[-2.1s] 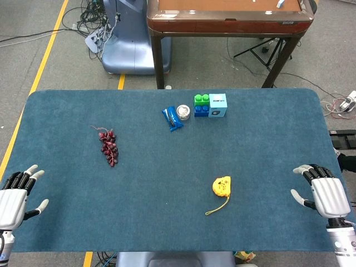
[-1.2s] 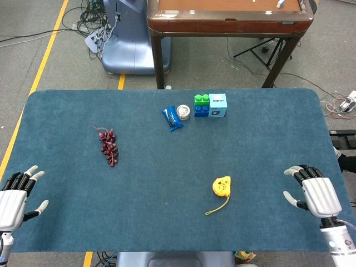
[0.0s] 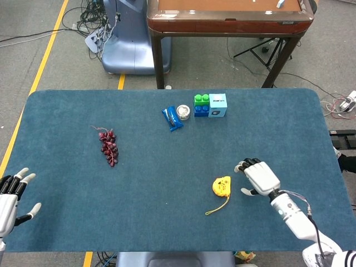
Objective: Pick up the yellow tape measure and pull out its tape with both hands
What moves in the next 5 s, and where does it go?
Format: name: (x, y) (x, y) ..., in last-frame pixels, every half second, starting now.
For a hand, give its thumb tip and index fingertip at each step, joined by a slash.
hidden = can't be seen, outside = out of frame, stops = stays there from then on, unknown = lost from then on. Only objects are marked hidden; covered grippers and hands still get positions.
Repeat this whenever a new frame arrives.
yellow tape measure: (222, 186) (222, 186) (222, 187) (222, 189) (220, 189) (215, 187) (210, 187) (204, 190) (195, 192) stops
right hand: (242, 190)/(235, 170) (235, 189)/(226, 171) (231, 192)/(222, 175) (232, 193)/(224, 178) (229, 192)/(221, 177) (224, 190)/(217, 176) (217, 190)/(210, 176) (209, 193)/(201, 179) (207, 195)/(197, 178) (204, 199)/(192, 178) (196, 204)/(182, 180)

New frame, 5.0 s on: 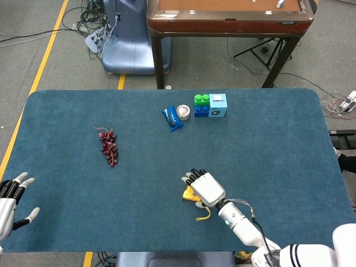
yellow tape measure: (194, 192) (194, 192) (195, 191) (194, 190) (194, 188) (191, 180) (179, 172) (164, 170) (152, 169) (148, 168) (149, 165)
left hand: (38, 209)/(34, 180) (36, 210)/(31, 181) (37, 210)/(31, 181) (35, 210)/(30, 181) (38, 207)/(34, 179) (56, 196)/(55, 167) (80, 183)/(79, 153) (93, 176)/(88, 144) (102, 174)/(97, 143) (112, 174)/(107, 143) (122, 174)/(117, 143)
right hand: (196, 204)/(182, 180) (194, 202)/(181, 177) (200, 199)/(188, 175) (198, 198)/(188, 177) (197, 196)/(189, 176) (194, 189)/(187, 167) (181, 182)/(176, 159) (165, 180)/(162, 157) (153, 179)/(151, 156) (150, 178)/(148, 155) (150, 175)/(149, 152)

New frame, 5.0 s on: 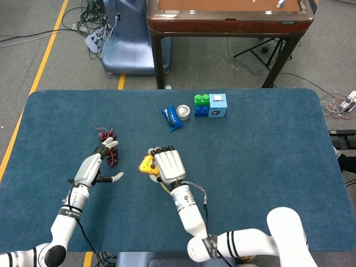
yellow tape measure: (149, 165) (145, 165) (142, 164) (139, 164) (135, 164) (134, 164) (134, 165) (134, 165) (136, 167) (137, 168) (138, 168)
left hand: (122, 174)/(117, 143) (121, 171)/(115, 140) (121, 171)/(114, 140) (123, 170)/(115, 140) (124, 171)/(116, 142) (125, 171)/(116, 142) (125, 171)/(116, 142) (123, 171)/(114, 142) (120, 170)/(110, 141) (117, 168)/(106, 140) (113, 167)/(102, 139)
right hand: (150, 175)/(149, 152) (145, 175)/(145, 152) (142, 173)/(144, 151) (139, 174)/(140, 151) (136, 174)/(137, 151) (135, 174)/(136, 151) (134, 175)/(135, 152) (134, 175)/(135, 153) (135, 176)/(136, 154) (137, 177)/(138, 155) (138, 178)/(139, 155)

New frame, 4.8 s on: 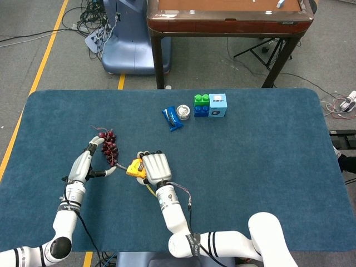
yellow tape measure: (137, 169) (139, 168) (140, 167) (141, 166) (142, 165) (144, 165) (149, 164) (163, 166) (179, 170) (193, 174) (201, 176)
left hand: (115, 167)/(103, 140) (111, 166)/(99, 139) (108, 165)/(100, 143) (105, 162)/(102, 150) (102, 160)/(102, 155) (101, 161)/(102, 157) (99, 161)/(100, 159) (96, 163)/(96, 160) (90, 166)/(91, 163) (85, 170)/(86, 166) (82, 172)/(83, 169)
right hand: (137, 178)/(139, 155) (139, 177)/(140, 154) (141, 177)/(141, 153) (142, 176)/(143, 152) (142, 175)/(144, 152) (144, 174)/(145, 151) (150, 173)/(150, 150) (164, 176)/(164, 153) (179, 180)/(178, 157) (194, 184)/(192, 161) (201, 186)/(200, 163)

